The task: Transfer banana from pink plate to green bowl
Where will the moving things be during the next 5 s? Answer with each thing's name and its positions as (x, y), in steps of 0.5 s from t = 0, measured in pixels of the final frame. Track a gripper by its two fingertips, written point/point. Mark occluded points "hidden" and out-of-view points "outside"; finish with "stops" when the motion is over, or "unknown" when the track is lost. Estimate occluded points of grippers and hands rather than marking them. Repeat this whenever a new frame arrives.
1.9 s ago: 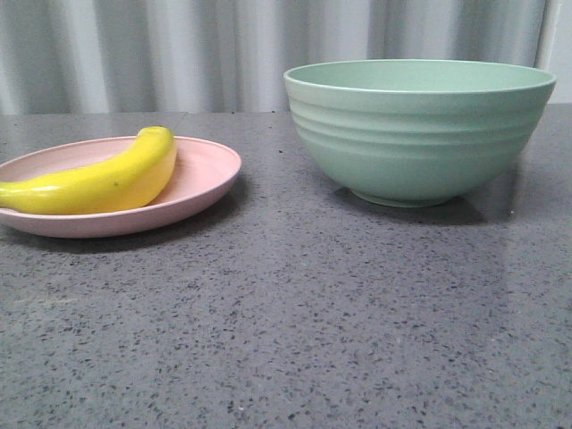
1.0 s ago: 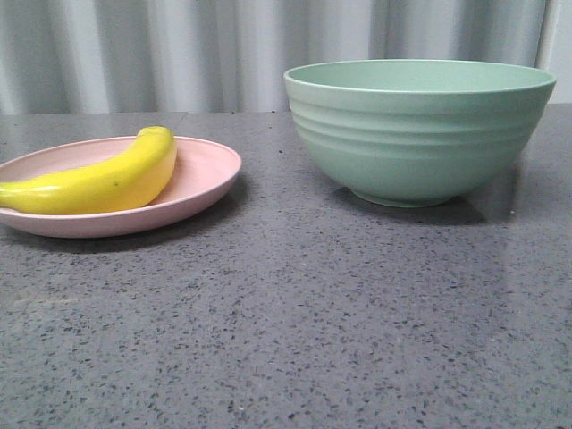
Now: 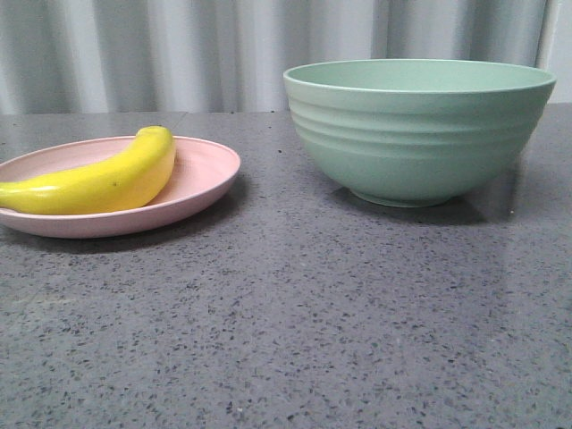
left gripper: outside outside outside outside outside outside outside outside outside (123, 136)/(62, 129) (130, 184)/(76, 168)

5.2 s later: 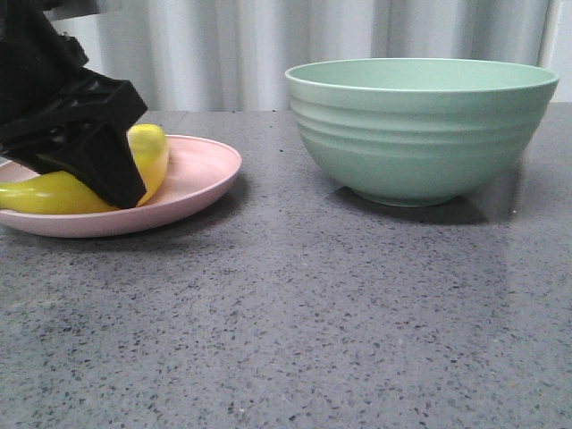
yellow banana: (94, 179) (108, 84) (147, 24) (193, 18) (231, 26) (321, 49) (409, 68) (407, 100) (407, 103) stops
left gripper: (133, 204)/(82, 183) (160, 105)/(108, 89) (213, 44)/(160, 31) (270, 37)/(216, 24) (273, 33)/(217, 21) outside outside outside outside outside outside
right gripper: outside outside outside outside outside outside (401, 1)/(465, 4) (398, 4)/(453, 21) outside outside outside

